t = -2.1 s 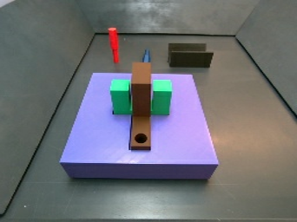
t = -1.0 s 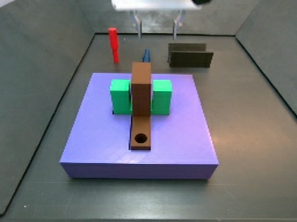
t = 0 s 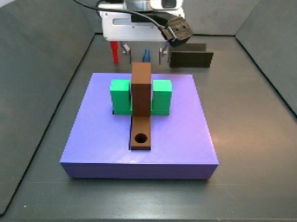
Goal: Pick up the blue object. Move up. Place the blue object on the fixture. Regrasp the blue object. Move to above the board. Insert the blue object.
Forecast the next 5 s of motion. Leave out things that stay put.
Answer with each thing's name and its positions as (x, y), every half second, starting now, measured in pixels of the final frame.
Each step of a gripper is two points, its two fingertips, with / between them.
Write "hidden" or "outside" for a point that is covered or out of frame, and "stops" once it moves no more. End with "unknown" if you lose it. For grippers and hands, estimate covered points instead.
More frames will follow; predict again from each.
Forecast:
blue hexagonal peg: (146, 58) (146, 58) (145, 58) (144, 58) (144, 58) (144, 58) (143, 55) (143, 44) (146, 43) (161, 45) (179, 40)
gripper: (159, 62)/(131, 62) (159, 63)/(131, 63) (158, 67)/(130, 66) (157, 67)/(130, 66) (150, 66)/(138, 66) (149, 67)/(137, 66) (150, 65)/(137, 65) (149, 51)/(136, 51) (153, 49)/(140, 49) (168, 50)/(155, 50) (186, 41)/(171, 41)

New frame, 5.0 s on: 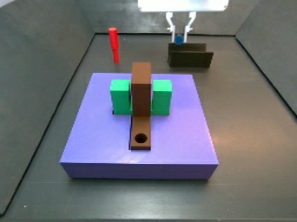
blue hexagonal peg: (179, 40) (190, 40) (196, 40) (195, 42) (195, 45) (193, 46) stops
gripper: (186, 41)/(171, 41) (198, 38)/(183, 39) (208, 39)/(193, 41) (209, 41)/(196, 43) (204, 42)/(190, 44) (201, 45)/(188, 46) (200, 45)/(187, 47) (212, 37)/(181, 40) (214, 26)/(183, 28) (214, 26)/(184, 27) (213, 29)/(182, 31)

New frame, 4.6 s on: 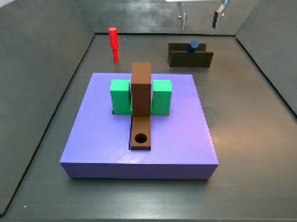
gripper: (214, 26)/(184, 28) (213, 29)/(182, 31) (209, 32)/(177, 34) (206, 39)/(177, 42) (206, 43)/(177, 47) (205, 43)/(176, 47) (204, 44)/(175, 48) (202, 46)/(173, 51) (194, 48)/(181, 50) stops

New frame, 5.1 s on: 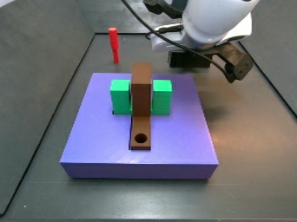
blue hexagonal peg: hidden hidden hidden hidden hidden hidden (135, 0) (119, 10) (126, 52) (126, 81) (129, 93)
gripper: (194, 48)/(181, 50) (197, 41)/(183, 43) outside outside outside outside outside outside (145, 40)/(108, 36) (141, 75)/(107, 73) (145, 80)/(111, 79)

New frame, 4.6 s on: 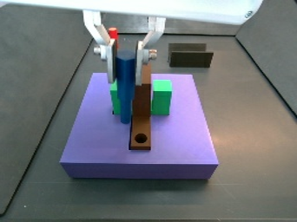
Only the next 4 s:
blue hexagonal peg: (126, 86) (129, 95) (133, 104) (140, 107) (140, 110) (140, 114) (140, 119) (143, 124) (144, 123)
gripper: (142, 79)/(109, 77) (146, 83)/(113, 82) (148, 98)/(117, 97) (155, 102)/(124, 101) (156, 104)/(126, 102) (153, 111)/(123, 110) (154, 115)/(125, 113) (157, 123)/(129, 122) (158, 122)/(131, 120)

